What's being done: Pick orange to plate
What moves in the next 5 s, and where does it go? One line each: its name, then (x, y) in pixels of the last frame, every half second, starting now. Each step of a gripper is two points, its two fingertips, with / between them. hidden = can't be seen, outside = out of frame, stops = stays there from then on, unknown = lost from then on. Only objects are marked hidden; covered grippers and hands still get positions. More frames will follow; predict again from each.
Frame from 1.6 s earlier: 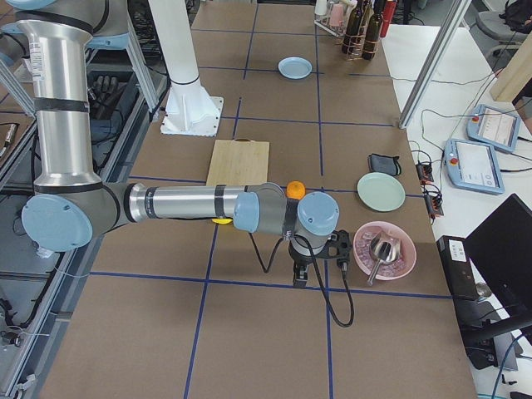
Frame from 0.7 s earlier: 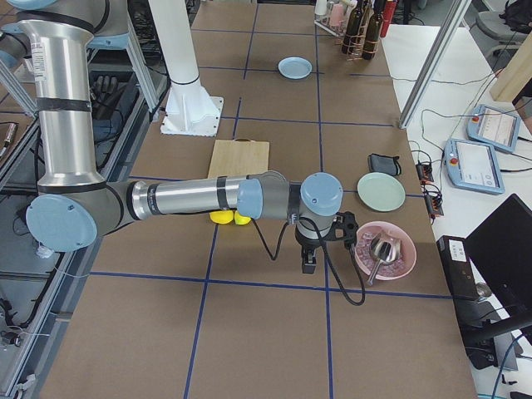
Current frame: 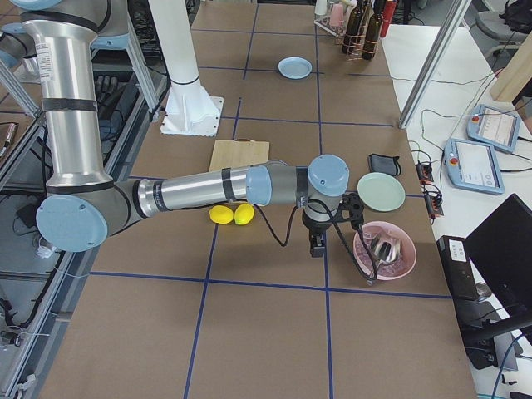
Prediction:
light blue plate: (295, 68) (295, 68) (295, 68) (295, 68) (295, 68) (295, 68) (295, 68) (295, 68) (298, 61) (302, 64) (309, 81)
robot's left gripper: outside/(310, 6) (304, 17)/(302, 21) (296, 36)/(296, 41) (293, 47)/(294, 52) (294, 53)/(295, 59) (294, 57)/(295, 62) (294, 59)/(294, 63) (295, 61)/(295, 62) (293, 58)/(293, 58) (306, 51)/(306, 51) (310, 70)/(311, 70)
robot's right gripper: (311, 222)/(314, 251) (311, 220)/(313, 248) (312, 218)/(314, 247) (313, 217)/(315, 245) (313, 216)/(315, 244) (313, 216)/(315, 244) (313, 216)/(315, 245) (313, 216)/(315, 245) (313, 216)/(315, 244) (314, 214)/(316, 242) (314, 203)/(315, 230)

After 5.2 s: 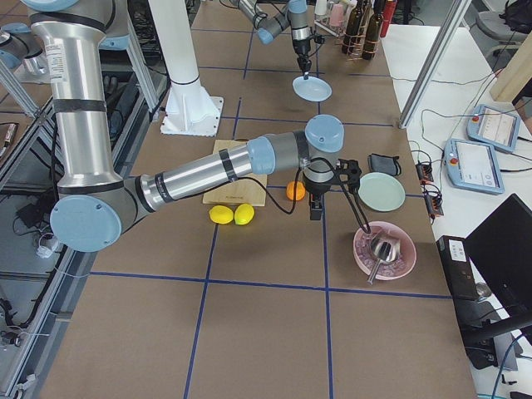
light blue plate: (312, 88) (303, 107) (299, 115) stops
orange: (295, 190) (295, 190) (295, 190) (295, 190) (295, 190) (295, 190) (295, 190) (295, 190) (295, 190) (296, 181) (298, 154)
robot's left gripper: (306, 81)/(306, 81) (296, 101)/(297, 101) (293, 101)/(295, 102) (299, 83)/(302, 90) (308, 65)/(309, 73) (310, 59)/(311, 67) (312, 55)/(313, 63) (311, 55)/(312, 63) (311, 56)/(312, 64) (310, 55)/(311, 64) (313, 46)/(312, 55)
robot's right gripper: (314, 191)/(314, 217) (313, 171)/(313, 195) (312, 166)/(312, 189) (309, 166)/(309, 186) (304, 174)/(304, 193) (298, 176)/(299, 194) (297, 179)/(299, 196) (295, 182)/(297, 199) (295, 181)/(296, 198) (296, 177)/(298, 190) (304, 141)/(306, 155)

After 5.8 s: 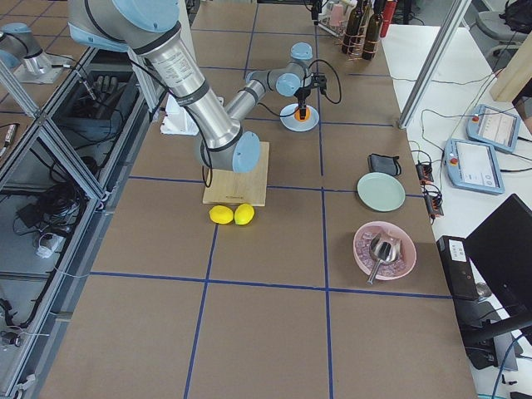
robot's left gripper: (321, 17)/(317, 27) (320, 11)/(316, 22) (320, 10)/(316, 20) outside/(313, 9) outside/(304, 0) outside outside outside outside outside outside/(293, 0)
robot's right gripper: (301, 108)/(302, 120) (298, 111)/(300, 121) (301, 102)/(302, 115) (312, 97)/(314, 111) (327, 129)/(333, 147) (335, 184)/(345, 207) (322, 240)/(331, 269) (309, 257)/(313, 288) (314, 256)/(316, 286) stops

